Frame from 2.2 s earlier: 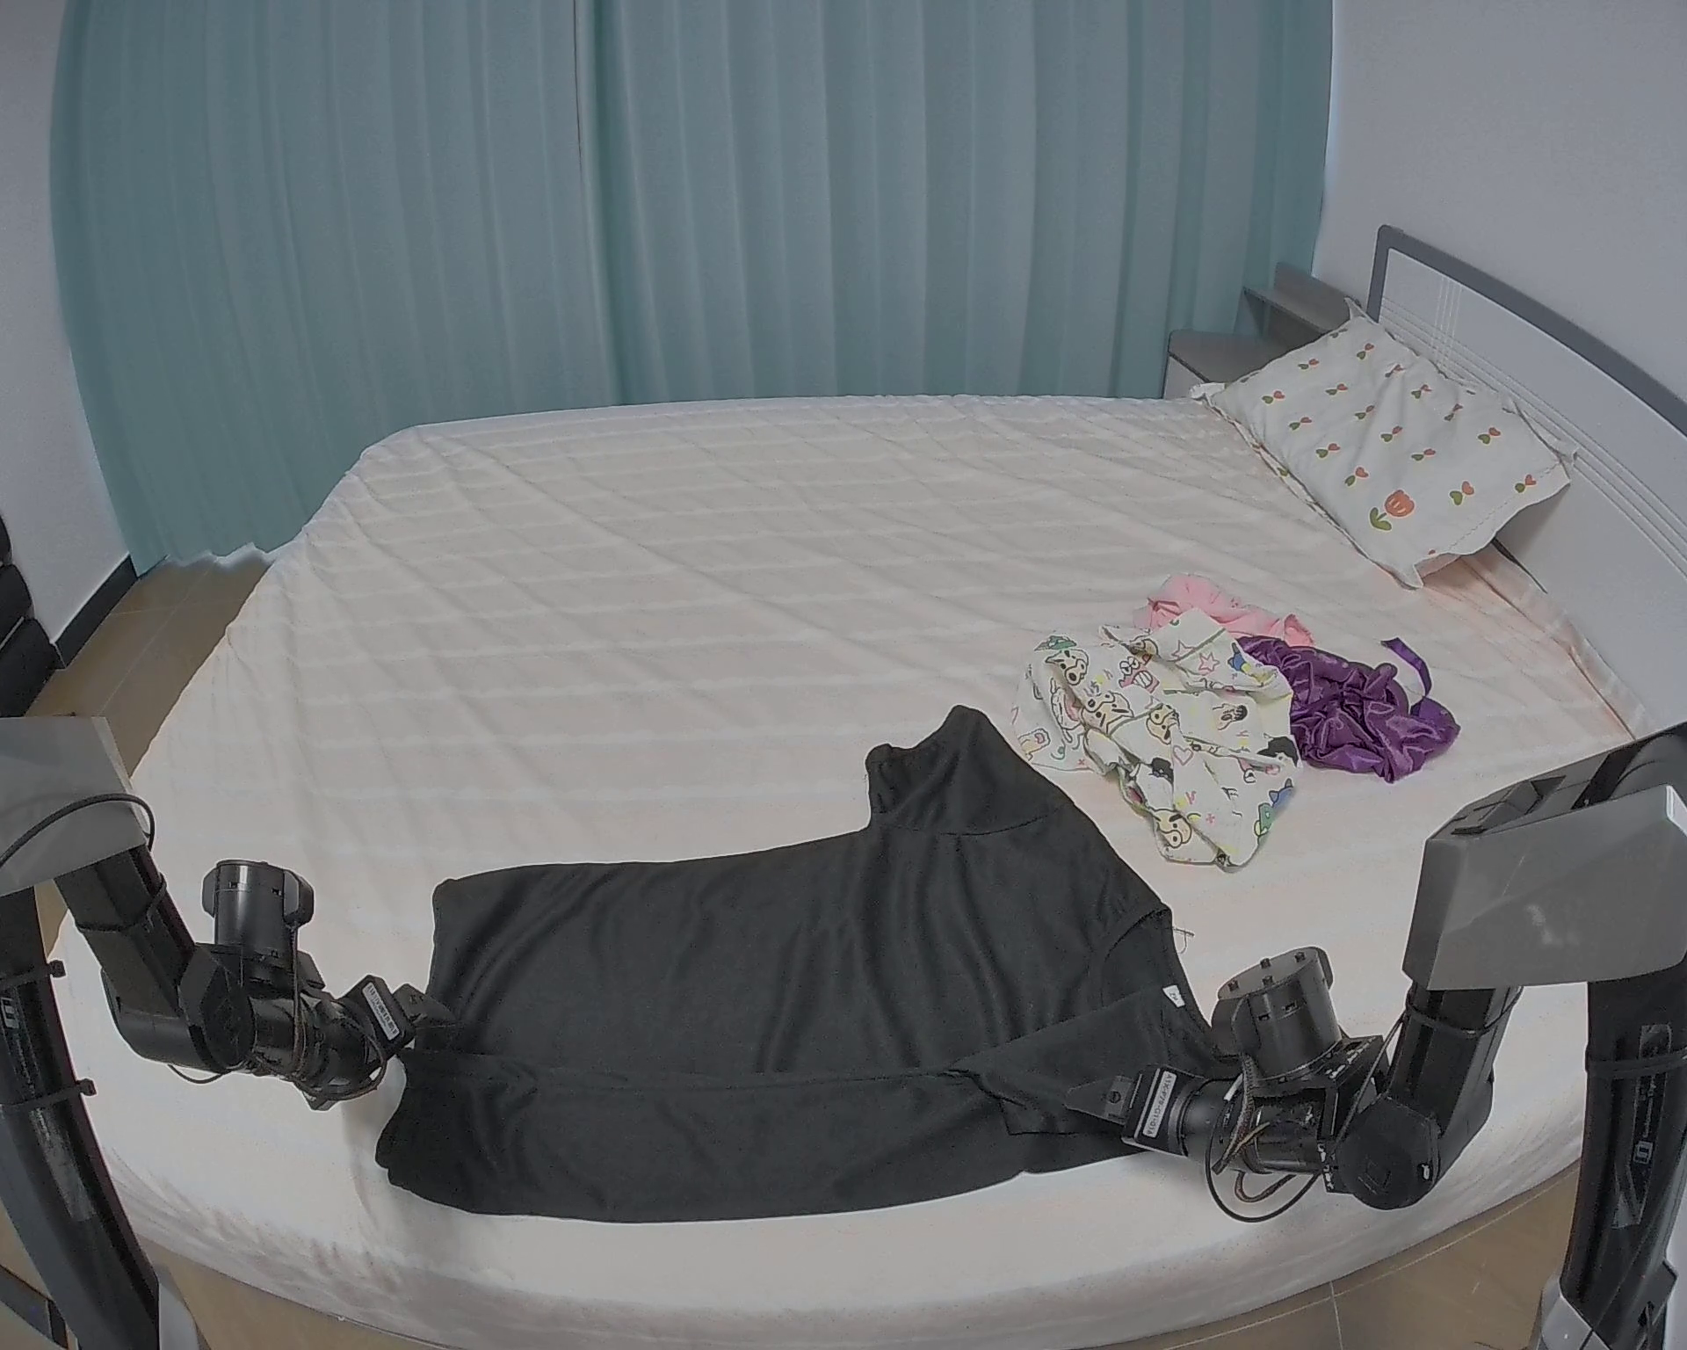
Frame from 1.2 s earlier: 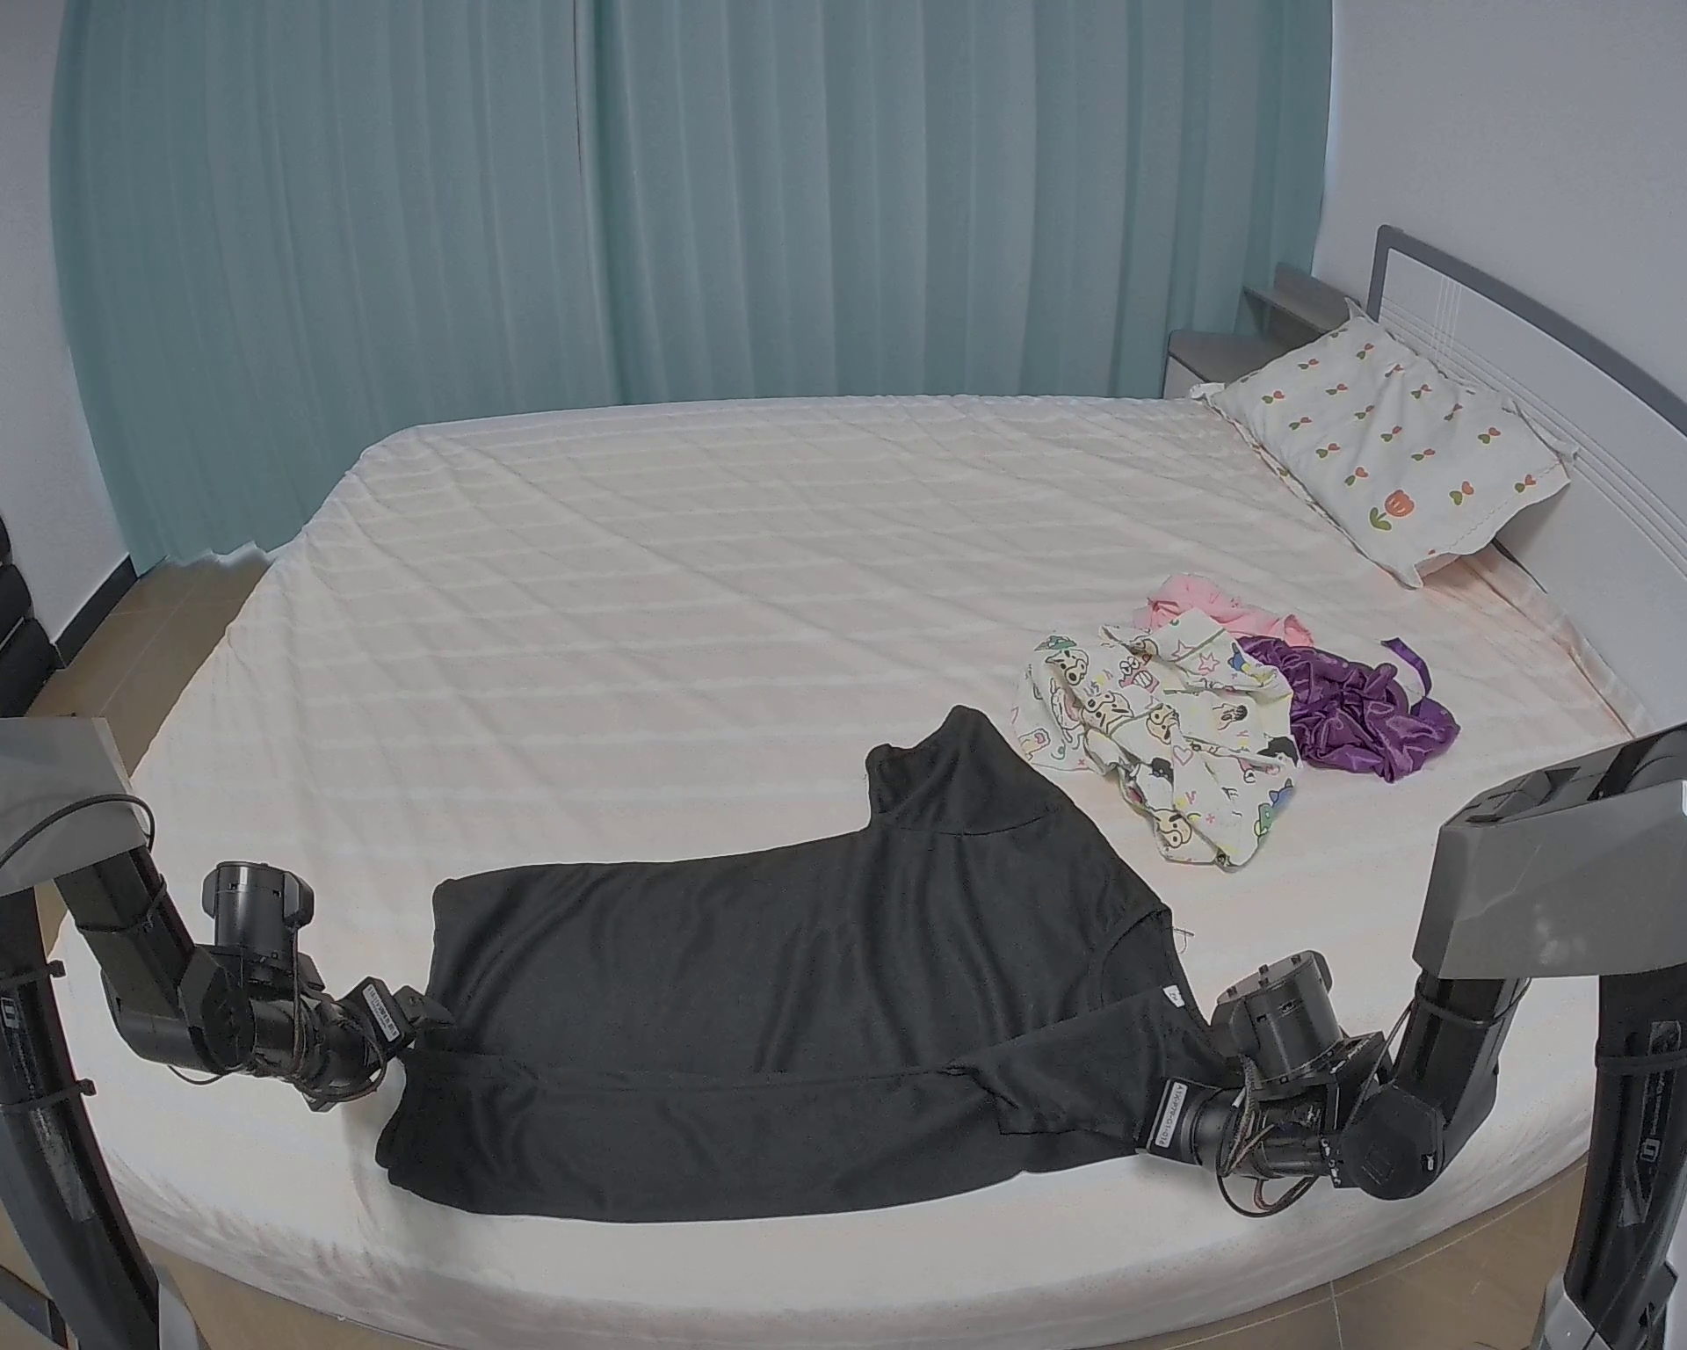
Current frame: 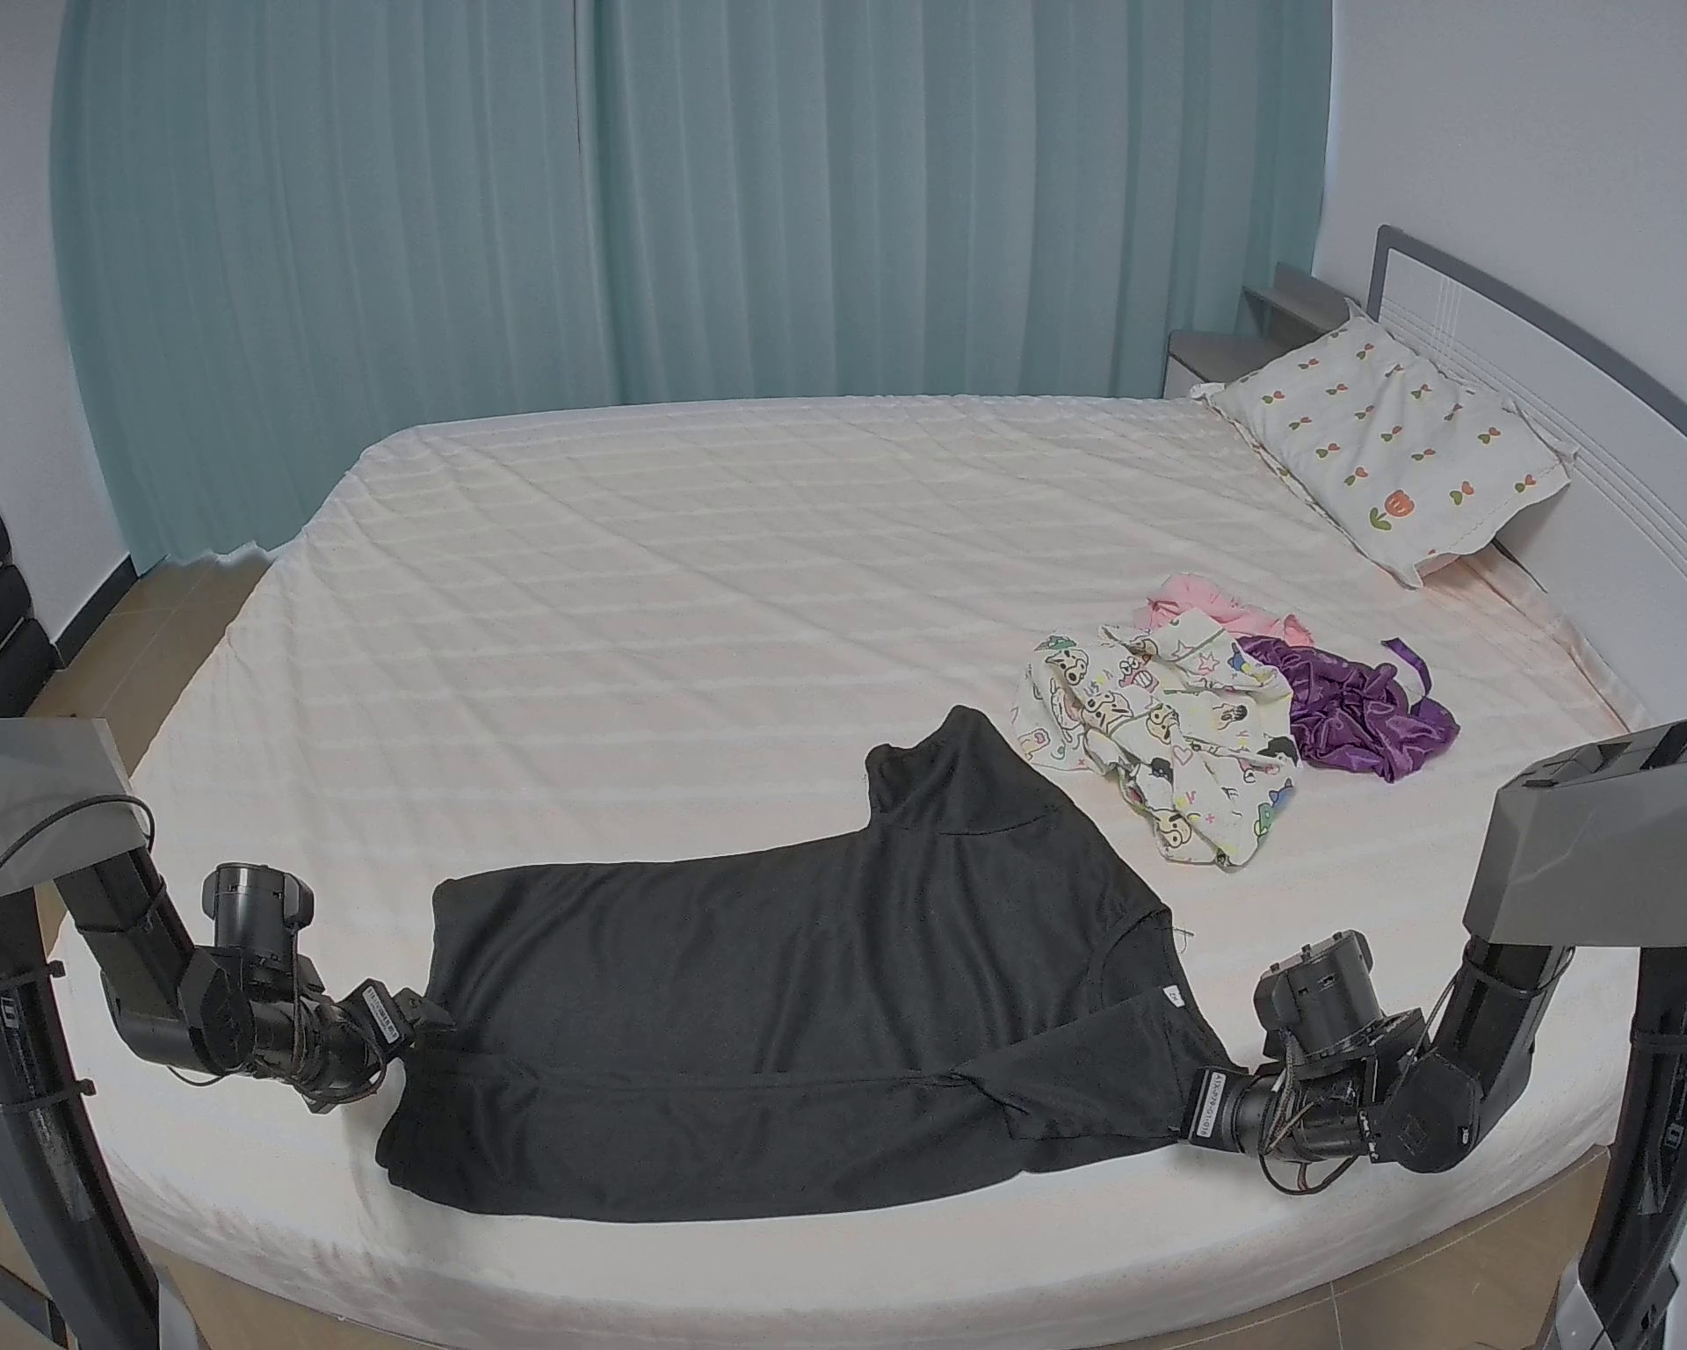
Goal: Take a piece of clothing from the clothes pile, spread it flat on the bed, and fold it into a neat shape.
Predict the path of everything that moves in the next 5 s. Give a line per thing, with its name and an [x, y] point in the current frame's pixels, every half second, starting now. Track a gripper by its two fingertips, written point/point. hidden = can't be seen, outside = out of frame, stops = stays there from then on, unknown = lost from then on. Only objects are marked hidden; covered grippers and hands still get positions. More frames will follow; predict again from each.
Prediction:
black T-shirt: [817, 1007] [818, 1012] [820, 1025] [820, 1052] stops
robot's left gripper: [371, 1085]/[447, 1024] [369, 1077]/[444, 1016] [361, 1044]/[434, 980] [361, 1037]/[428, 968] [382, 979]/[447, 907] [407, 957]/[484, 910] [437, 923]/[442, 920] stops
robot's right gripper: [1178, 1116]/[1201, 1121] [1151, 1035]/[1245, 1077] [1152, 1010]/[1243, 1057] [1147, 1018]/[1238, 1065] [1142, 1023]/[1234, 1069] [1136, 1029]/[1229, 1074] [1110, 938]/[1197, 988] [1037, 808]/[1130, 842] [1004, 806]/[1094, 826] [1017, 806]/[1087, 827] [1063, 813]/[1067, 815]

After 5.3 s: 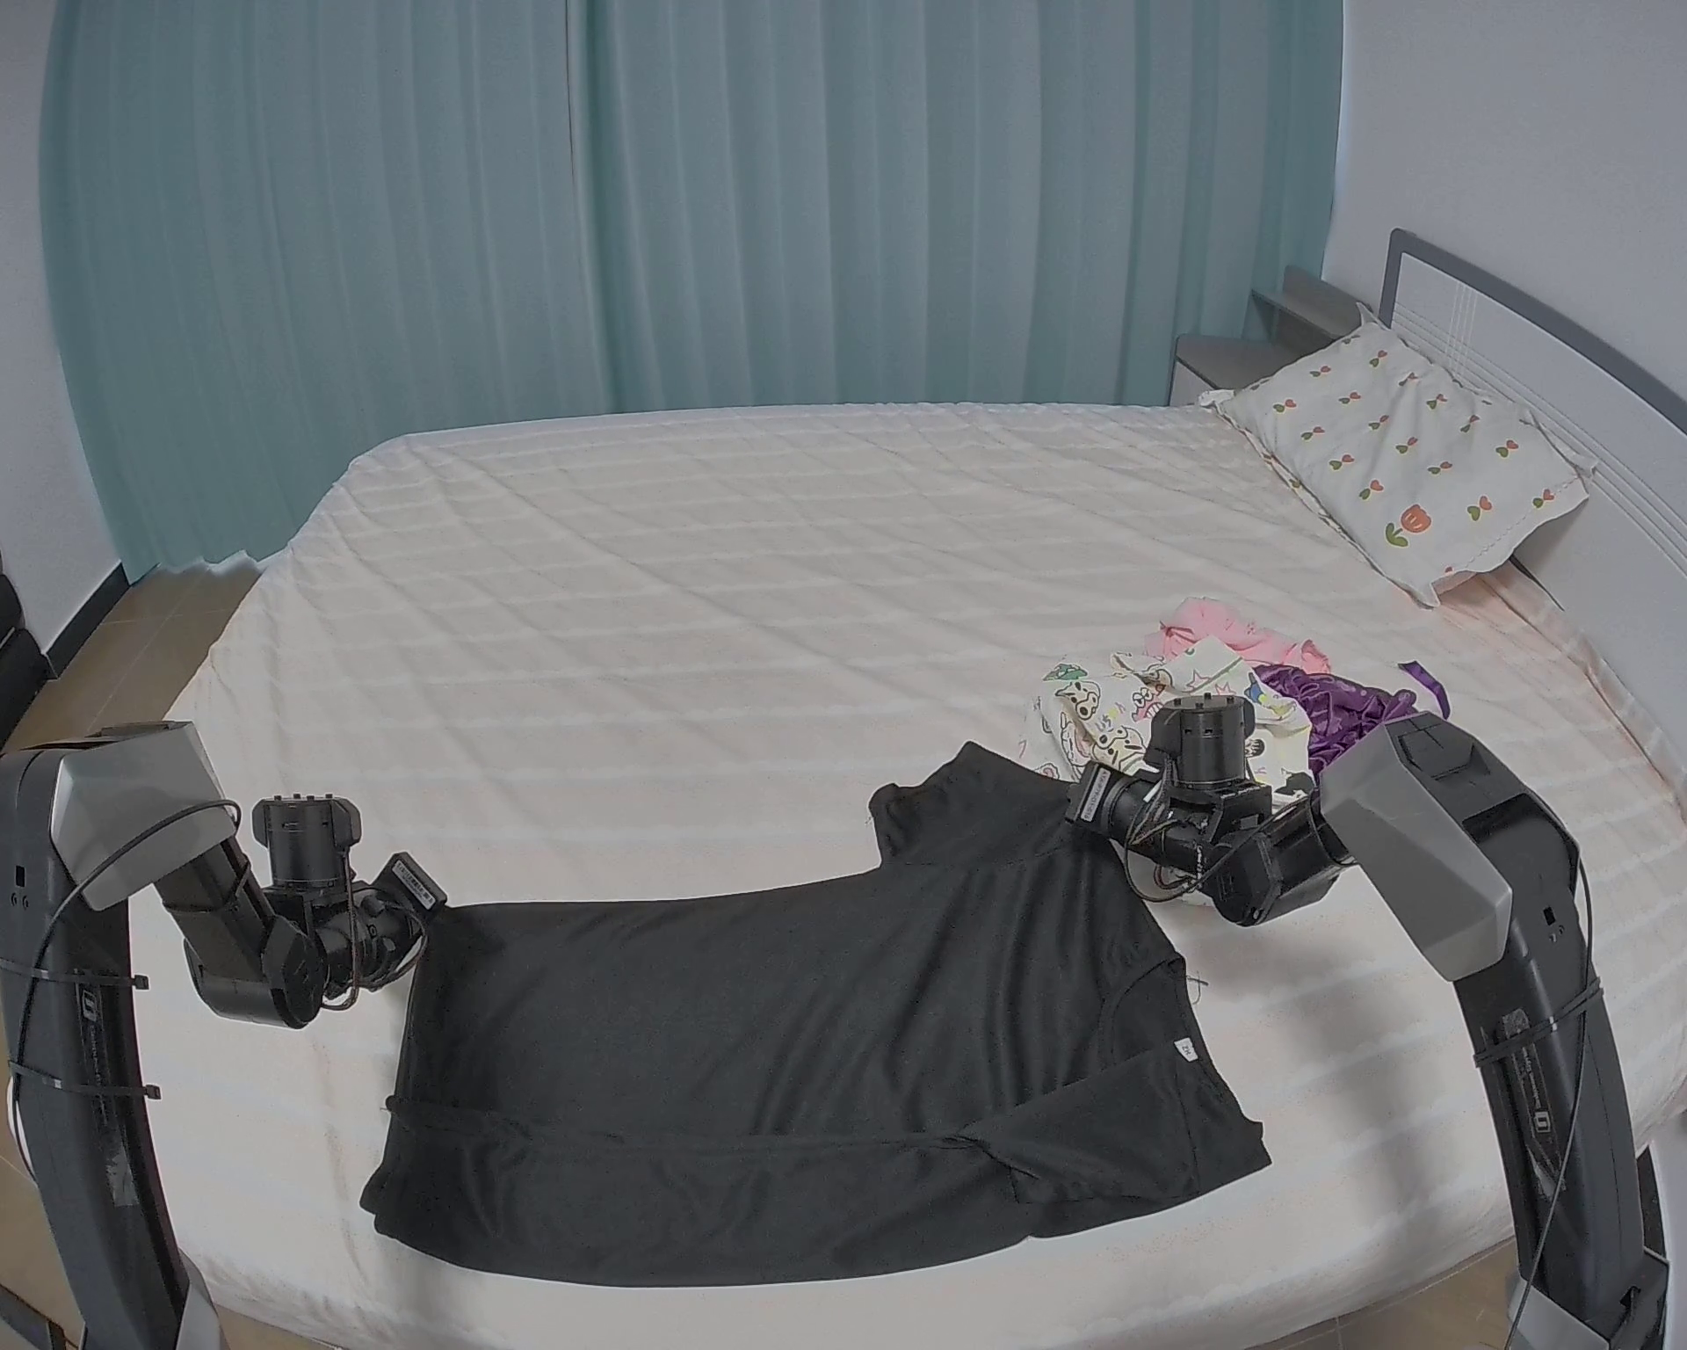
black T-shirt: [820, 1052] [817, 1042] [811, 1038] [807, 1039] [811, 1061] [817, 1100] [817, 1110] stops
robot's left gripper: [432, 907]/[435, 903] [413, 892]/[416, 887] [391, 877]/[394, 872] [382, 872]/[385, 867] [383, 893]/[387, 889] [393, 989]/[397, 986] [408, 1081]/[413, 1080] [388, 1111]/[439, 1103] [355, 1096]/[426, 1045] [364, 1038]/[414, 958] [375, 1052]/[425, 975]
robot's right gripper: [1077, 790]/[1081, 792] [1094, 762]/[1098, 764] [1090, 775]/[1094, 777] [1107, 790]/[1111, 791] [1133, 835]/[1137, 837] [1155, 949]/[1160, 950] [1165, 1025]/[1169, 1025] [1133, 1040]/[1181, 1042] [1121, 974]/[1195, 1001] [1059, 979]/[1137, 1004] [1126, 1042]/[1130, 1042]

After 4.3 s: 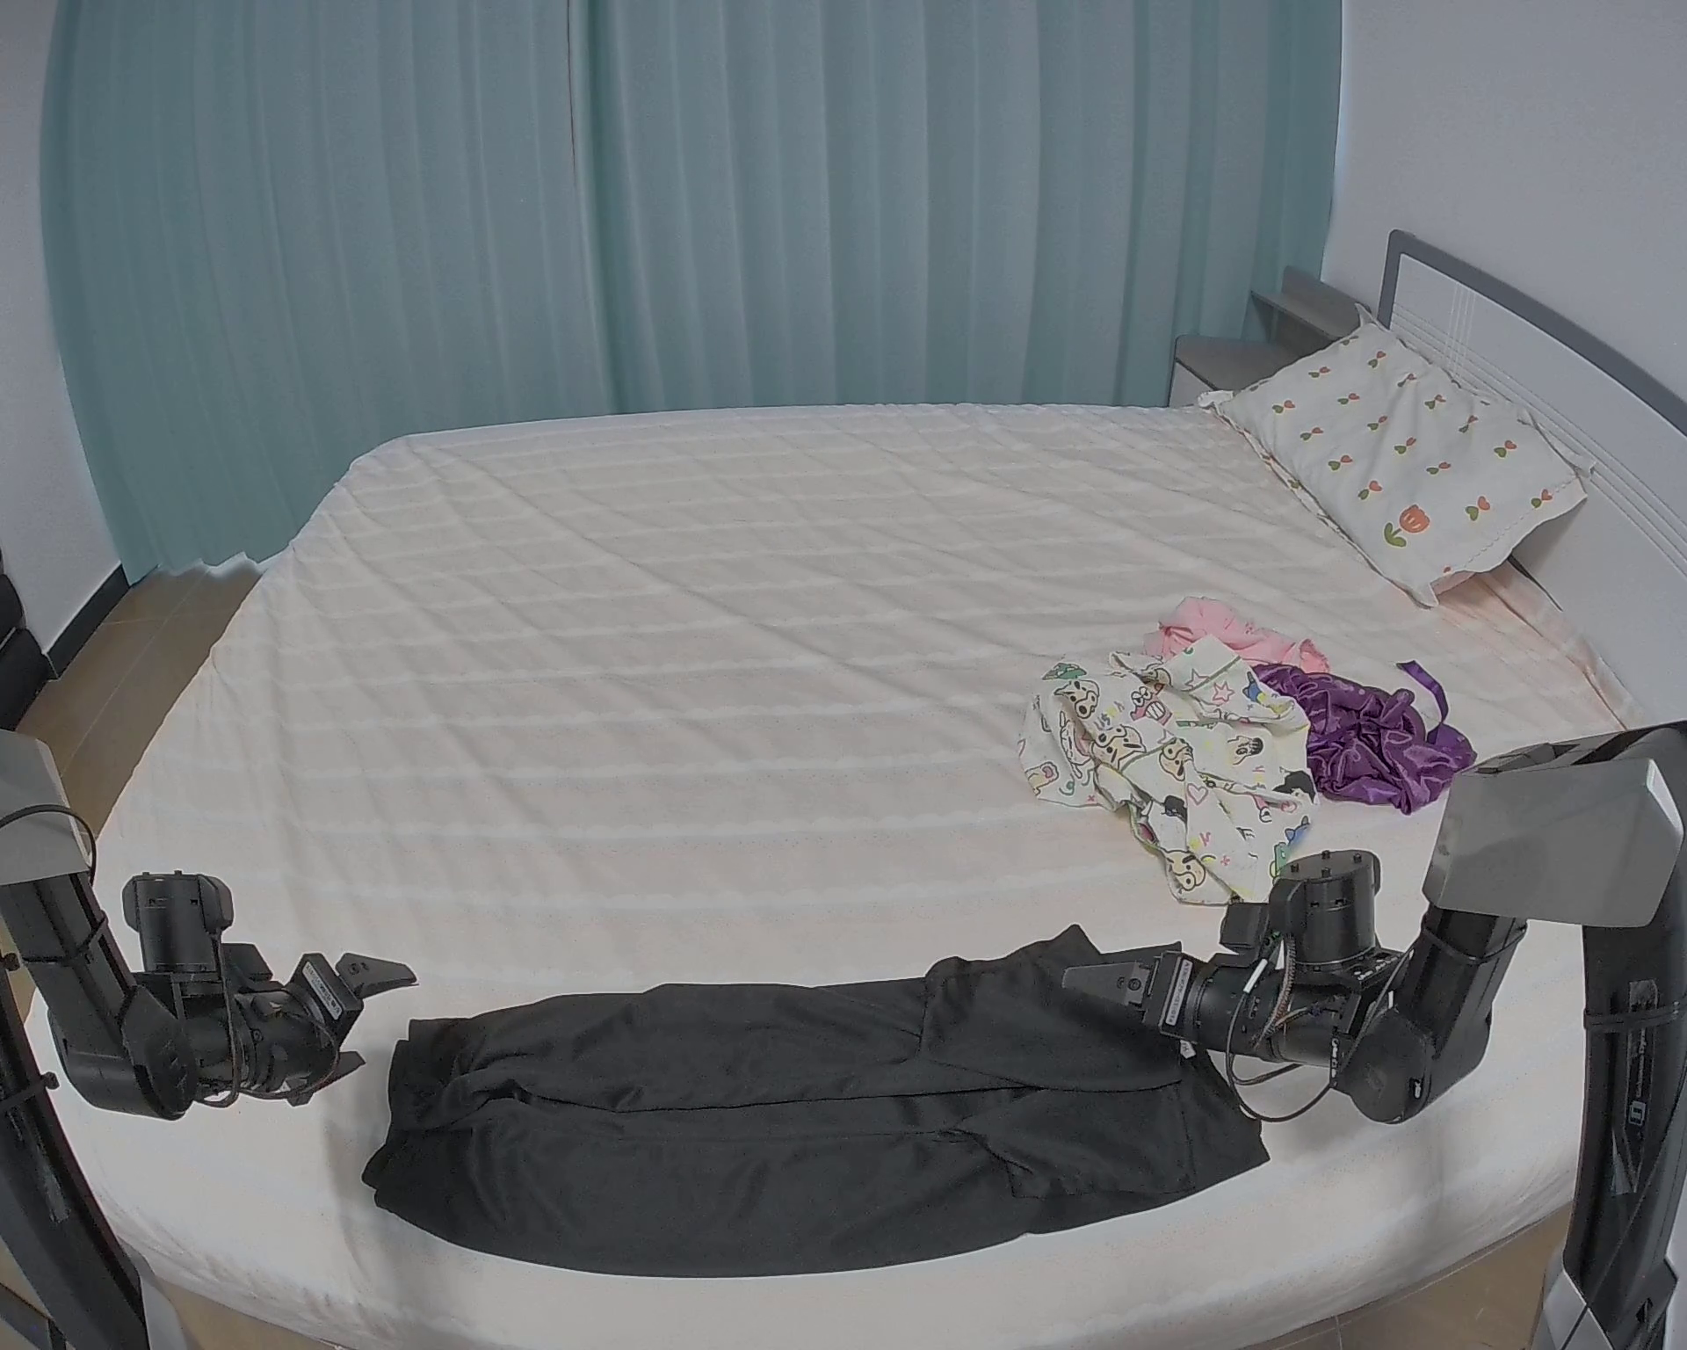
robot's left gripper: [359, 1057]/[410, 978] [372, 1042]/[421, 965] [377, 1056]/[426, 980] [361, 1037]/[416, 961] [398, 1027]/[473, 968] [423, 1014]/[427, 1012] [398, 971]/[402, 967] [366, 1002]/[420, 939] [403, 997]/[461, 923] [430, 986]/[443, 976] [406, 961]/[409, 957]
robot's right gripper: [1072, 973]/[1149, 1000] [1094, 1024]/[1120, 1030] [1152, 1050]/[1157, 1051] [1126, 1044]/[1202, 1058] stops

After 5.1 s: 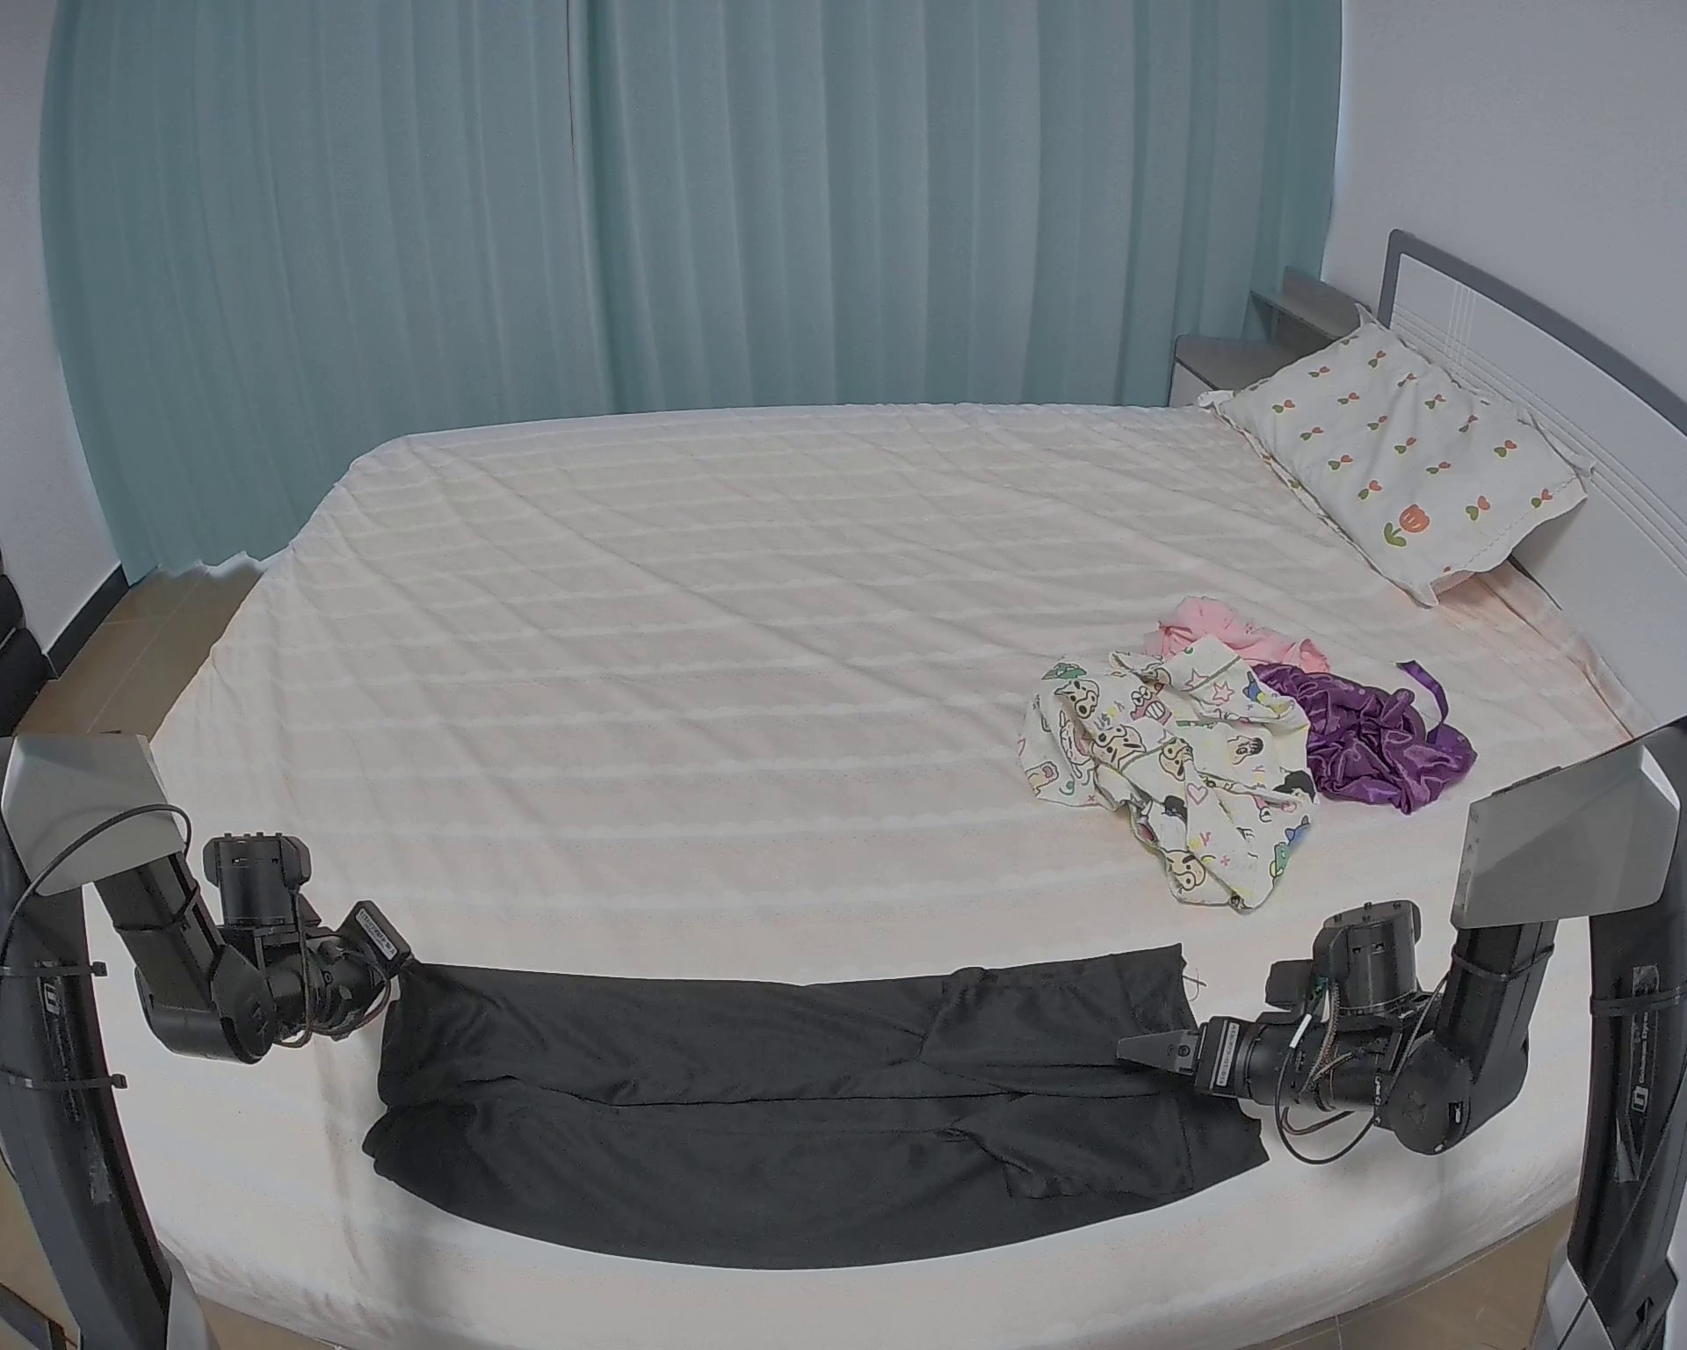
black T-shirt: [807, 1107] [804, 1107] [805, 1094] [807, 1072] [809, 1023] stops
robot's left gripper: [405, 959]/[408, 955] [400, 959]/[410, 946] [361, 993]/[412, 914] [366, 1060]/[426, 989] [362, 1096]/[437, 1042] [381, 1073]/[453, 1031] [406, 1079]/[412, 1076] [401, 1104]/[407, 1102] [346, 1102]/[433, 1059] [368, 959]/[439, 889] [422, 947]/[495, 887]

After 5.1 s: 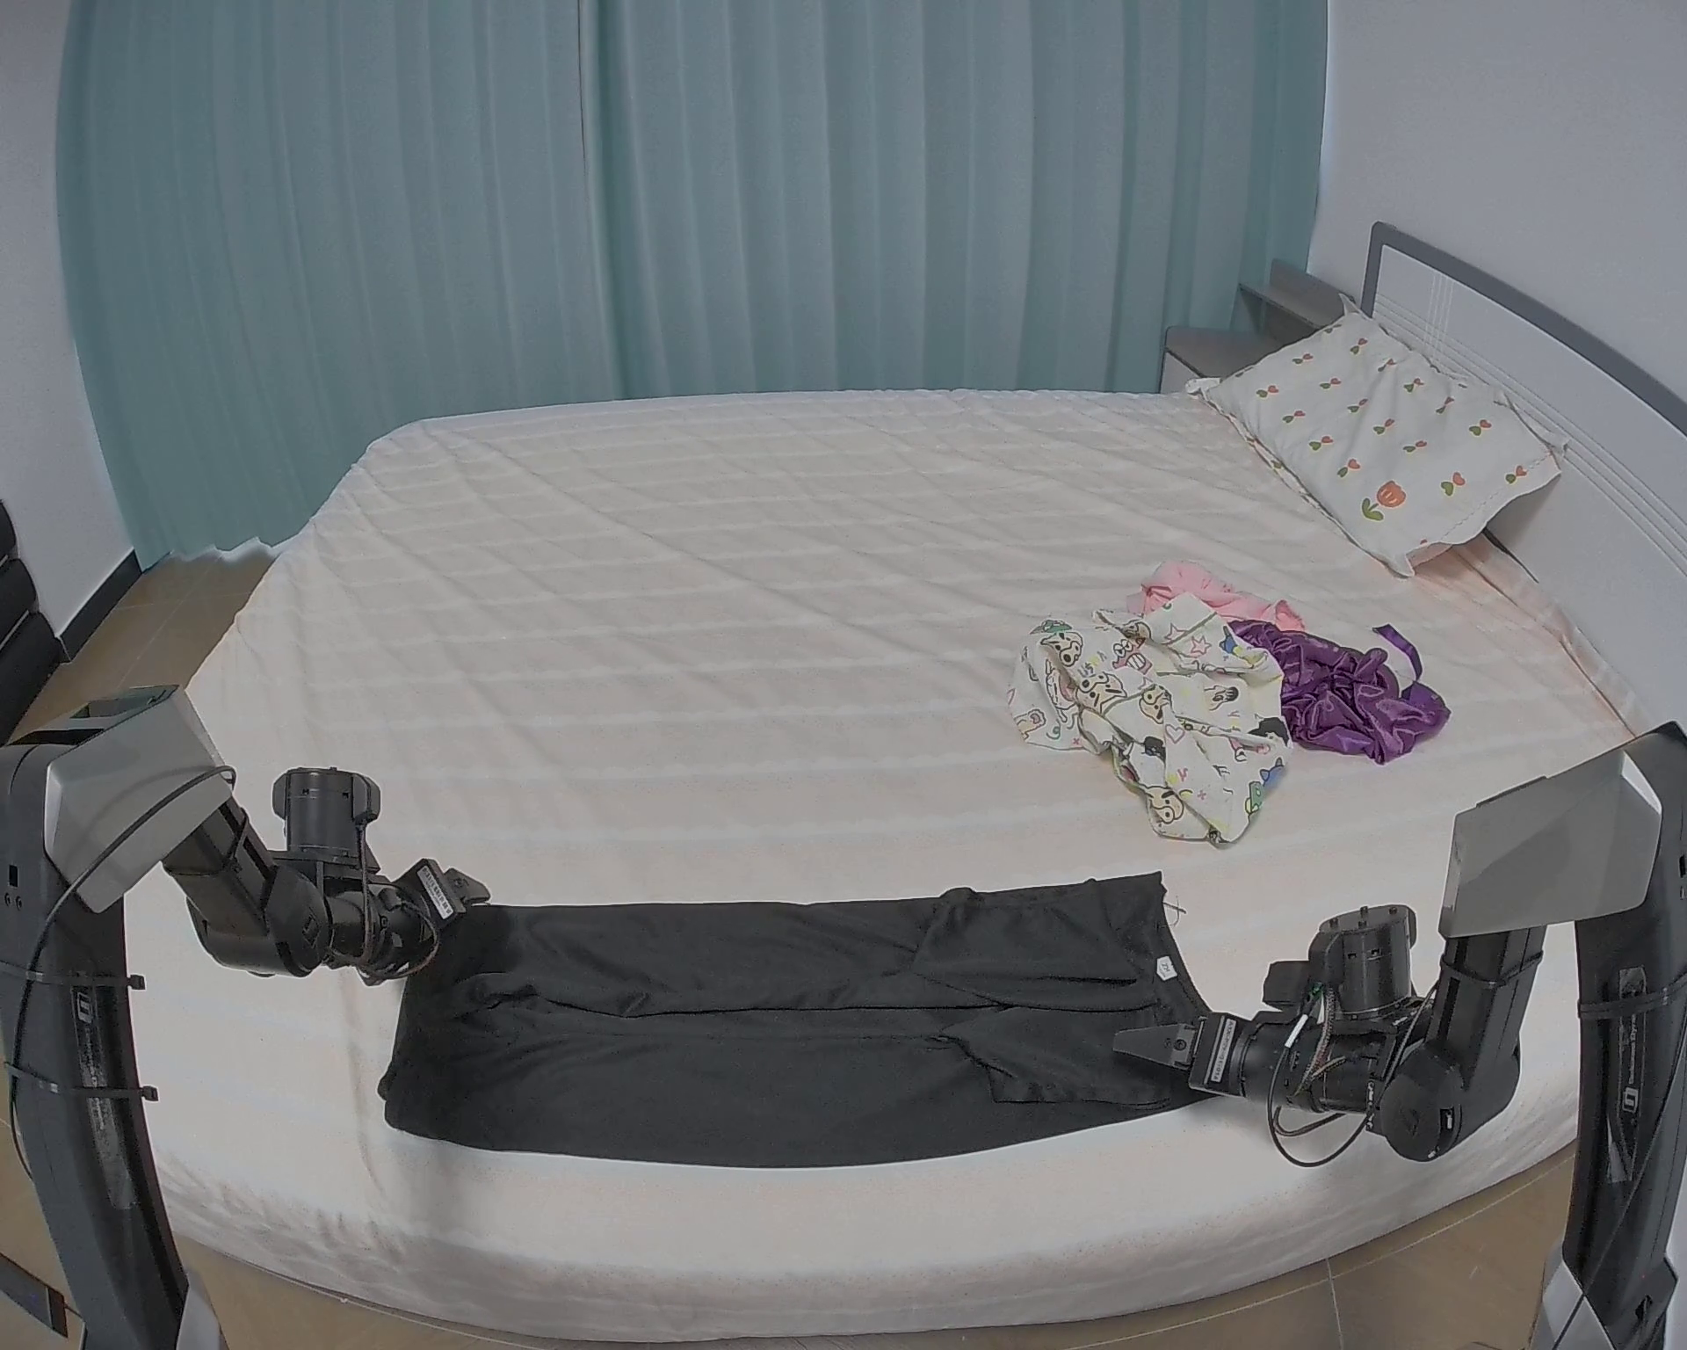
robot's left gripper: [420, 948]/[487, 896] [433, 906]/[437, 903] [429, 902]/[432, 898] [405, 930]/[455, 872] [405, 928]/[455, 848] [404, 926]/[453, 846] [405, 929]/[455, 849] [404, 930]/[454, 849] [402, 935]/[452, 854] [392, 940]/[446, 864] [365, 901]/[412, 821]
robot's right gripper: [1120, 1036]/[1196, 1059] [1118, 1039]/[1195, 1061] [1117, 1040]/[1194, 1062] [1123, 987]/[1195, 1017] [1110, 929]/[1179, 964] [1108, 906]/[1160, 933] [1149, 891]/[1152, 893] [1150, 894]/[1166, 908] [1146, 866]/[1204, 917] [1153, 887]/[1211, 938] [1151, 895]/[1210, 945]

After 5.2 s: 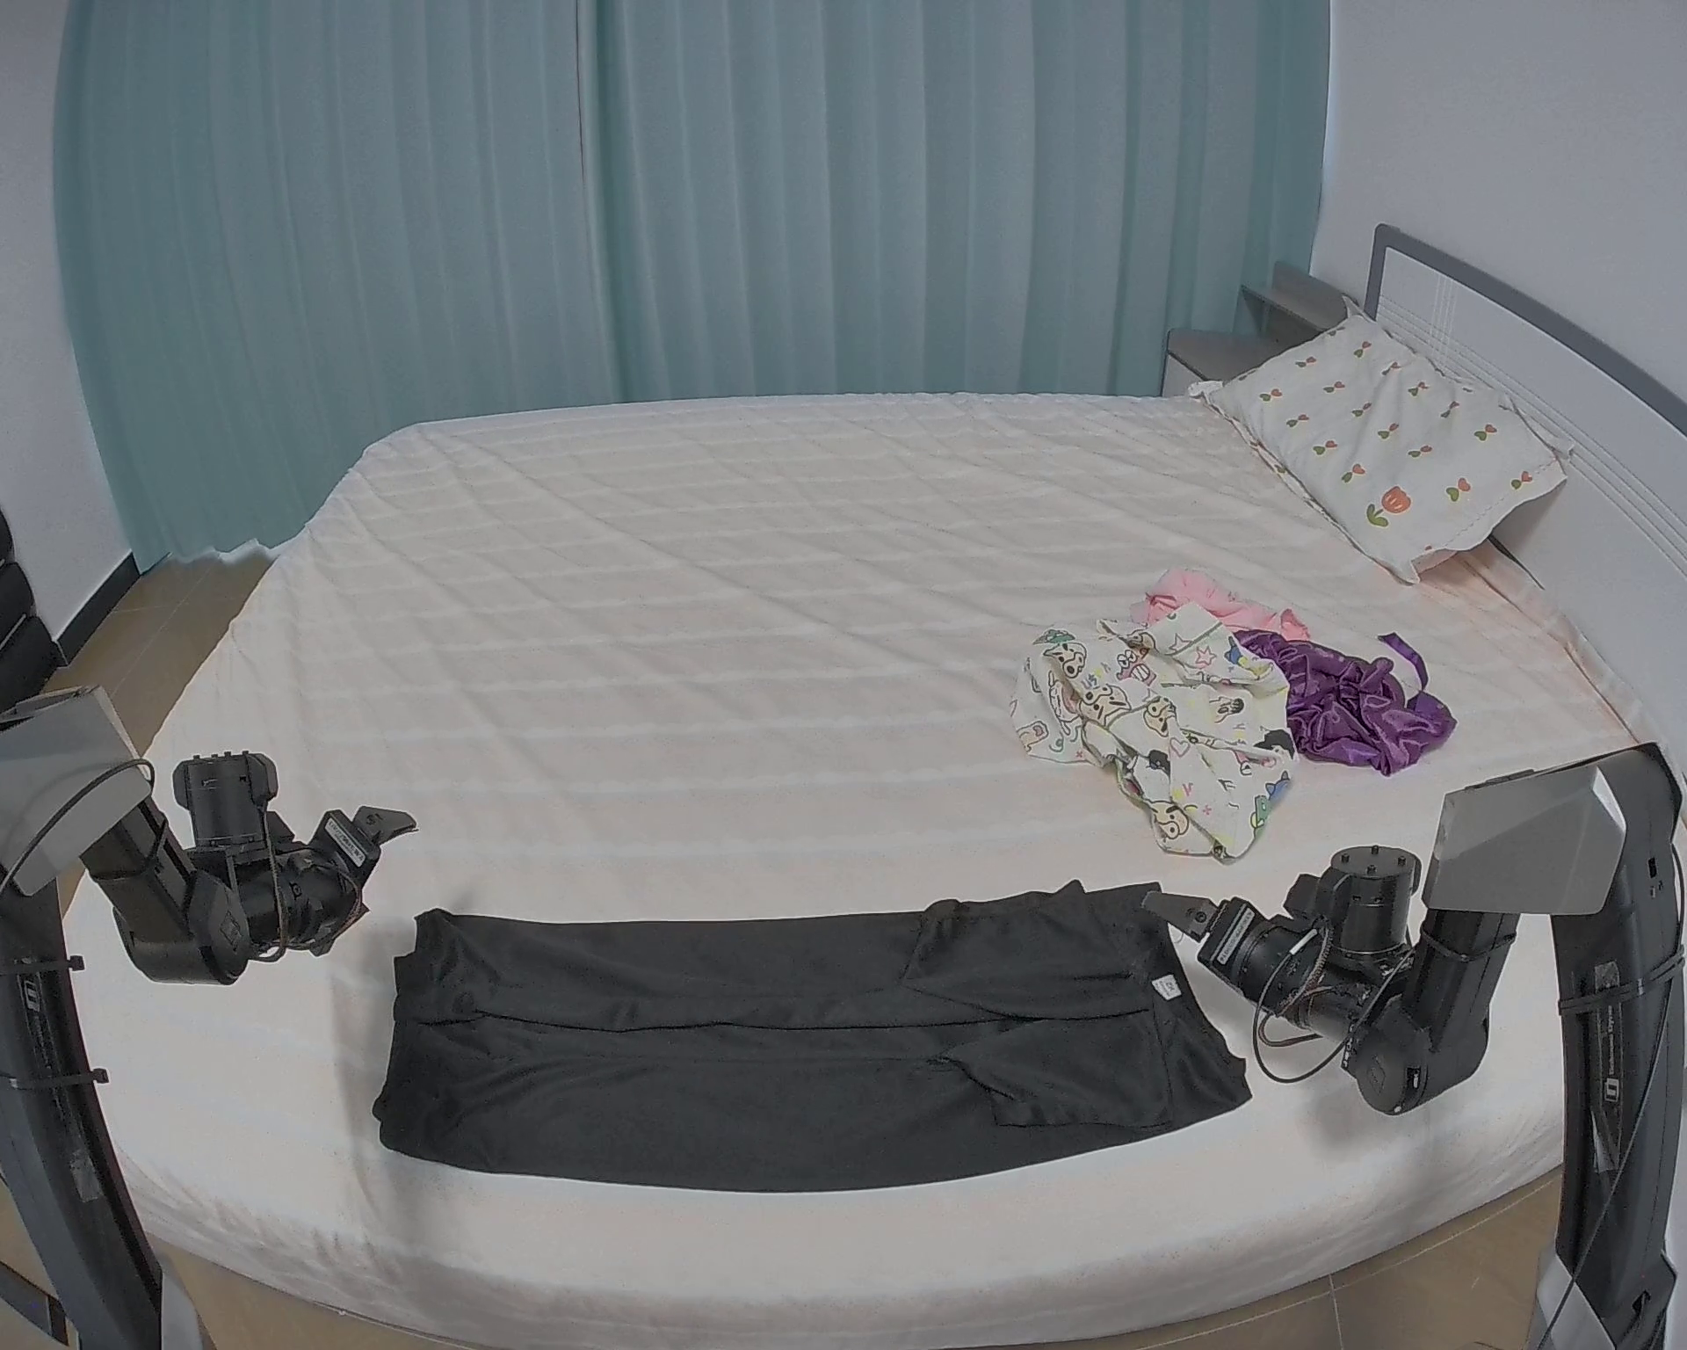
black T-shirt: [801, 1042] [801, 1081] [846, 1084] [851, 1092] [850, 1089] [850, 1086] [849, 1080] [849, 1061] [849, 1043] stops
robot's left gripper: [366, 906]/[413, 825] [370, 907]/[418, 828] [407, 938]/[470, 878] [451, 991]/[525, 945] [456, 981]/[460, 978] [432, 973]/[436, 970] [438, 990]/[442, 987] [432, 938]/[436, 935] [419, 968]/[475, 925] [416, 988]/[489, 955] [432, 1002]/[437, 1000]

